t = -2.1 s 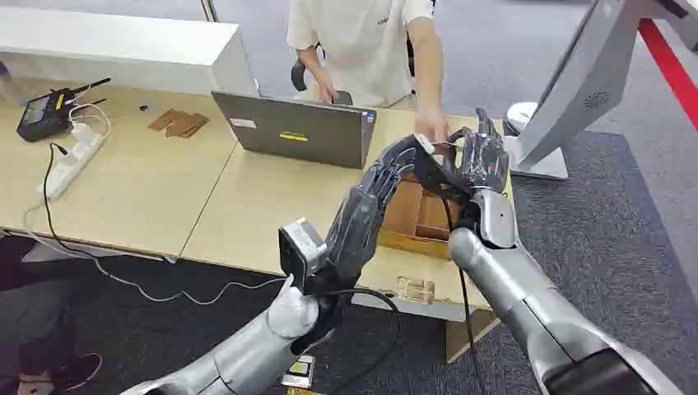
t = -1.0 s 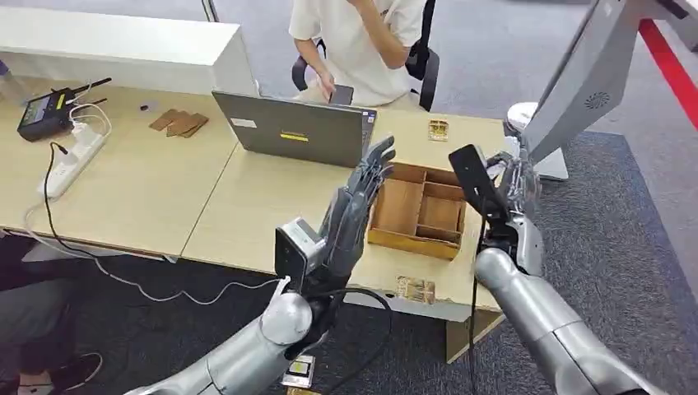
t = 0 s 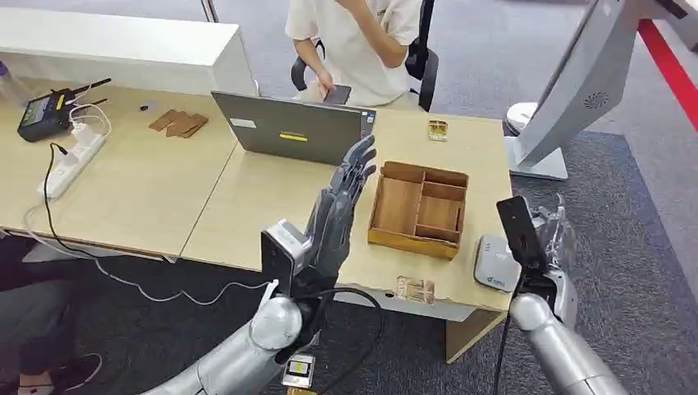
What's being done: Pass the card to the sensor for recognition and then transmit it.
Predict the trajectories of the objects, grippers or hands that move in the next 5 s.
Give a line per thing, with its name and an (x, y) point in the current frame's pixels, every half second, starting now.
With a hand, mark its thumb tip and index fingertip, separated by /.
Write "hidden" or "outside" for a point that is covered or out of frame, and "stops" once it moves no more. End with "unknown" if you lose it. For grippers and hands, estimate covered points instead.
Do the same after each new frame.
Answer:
small white card: (538, 223) (534, 238) (531, 253) (527, 259) (523, 254) (526, 220) (520, 180) (505, 143) (462, 132) (436, 117) (416, 122)
left robot hand: (344, 179)/(373, 136) (340, 179)/(369, 135) (337, 179)/(365, 133) (338, 179)/(366, 134) (339, 180)/(368, 135) (342, 183)/(372, 136) (353, 184)/(385, 138) (369, 185)/(404, 139) (399, 185)/(438, 145) (399, 185)/(437, 146) (381, 183)/(416, 143)
right robot hand: (538, 229)/(542, 214) (534, 244)/(538, 230) (531, 259)/(534, 245) (528, 264)/(530, 251) (525, 260)/(527, 248) (526, 226)/(526, 209) (518, 187)/(517, 169) (503, 148)/(499, 131) (466, 142)/(462, 125) (467, 158)/(479, 96) (455, 170)/(467, 116)
human hand on the right: (341, 1)/(336, 0) (340, 1)/(335, 0) (339, 1)/(334, 0) (338, 1)/(333, 0) (344, 15)/(338, 17) (391, 95)/(391, 105) (413, 121)/(419, 132) (435, 134)/(447, 146) (450, 129)/(458, 133) (433, 112)/(441, 116) (408, 109)/(416, 118)

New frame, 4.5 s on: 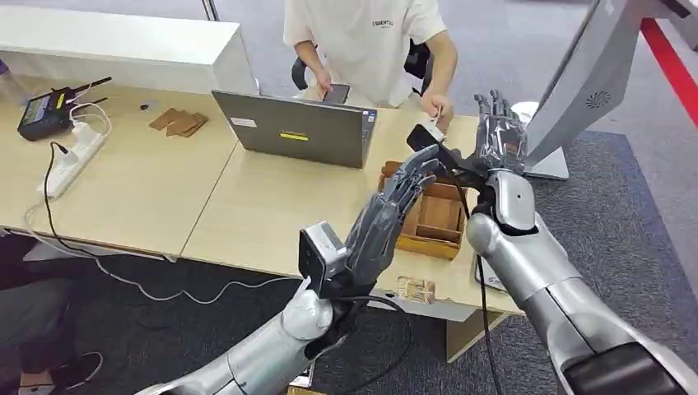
small white card: (436, 117) (416, 122) (400, 126) stops
left robot hand: (399, 185)/(437, 146) (381, 183)/(416, 143) (361, 180)/(392, 137) (337, 173)/(367, 125) (335, 172)/(366, 124) (338, 173)/(370, 125) (340, 175)/(373, 127) (344, 179)/(377, 131) (347, 182)/(381, 133) stops
right robot hand: (467, 158)/(479, 96) (455, 170)/(467, 116) (443, 189)/(455, 139) (431, 227)/(445, 171) (407, 244)/(426, 181) (398, 255)/(412, 195) (401, 259)/(415, 200) (414, 262)/(426, 205) (422, 264)/(433, 208) (424, 260)/(435, 204) (430, 253)/(442, 197)
human hand on the right: (433, 112)/(441, 116) (408, 109)/(416, 118) (388, 106)/(396, 119) stops

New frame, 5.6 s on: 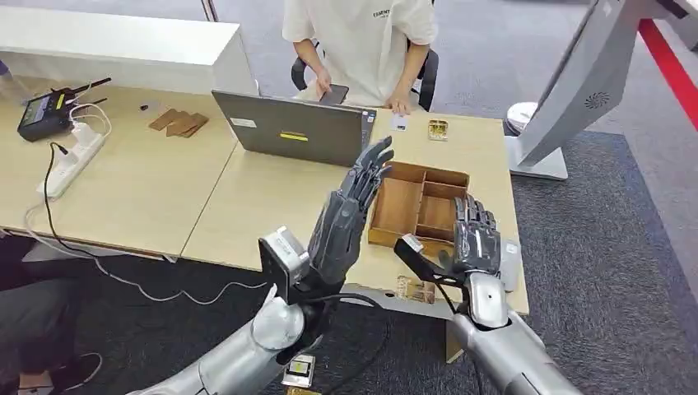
tan card: hidden hidden hidden hidden hidden (438, 235) (444, 206) (445, 170) (442, 146) (440, 129) (436, 123)
left robot hand: (354, 187)/(390, 137) (359, 187)/(395, 139) (364, 188)/(400, 141) (363, 187)/(399, 140) (360, 185)/(397, 139) (362, 186)/(399, 139) (363, 187)/(400, 140) (374, 188)/(413, 140) (393, 190)/(435, 143) (407, 191)/(450, 147) (408, 191)/(452, 147)
right robot hand: (443, 253)/(458, 199) (437, 253)/(451, 198) (432, 253)/(444, 197) (429, 244)/(441, 208) (430, 237)/(440, 222) (435, 241)/(441, 225) (439, 215)/(446, 195) (444, 177)/(450, 152) (444, 150)/(449, 123) (441, 139)/(451, 99) (441, 140)/(458, 80)
human hand on the right: (389, 105)/(396, 115) (389, 105)/(396, 115) (389, 105)/(396, 115) (389, 105)/(396, 114) (389, 105)/(396, 114) (389, 104)/(396, 113) (394, 102)/(400, 112) (417, 115)/(423, 136) (435, 128)/(441, 151) (434, 121)/(441, 134) (434, 110)/(443, 128)

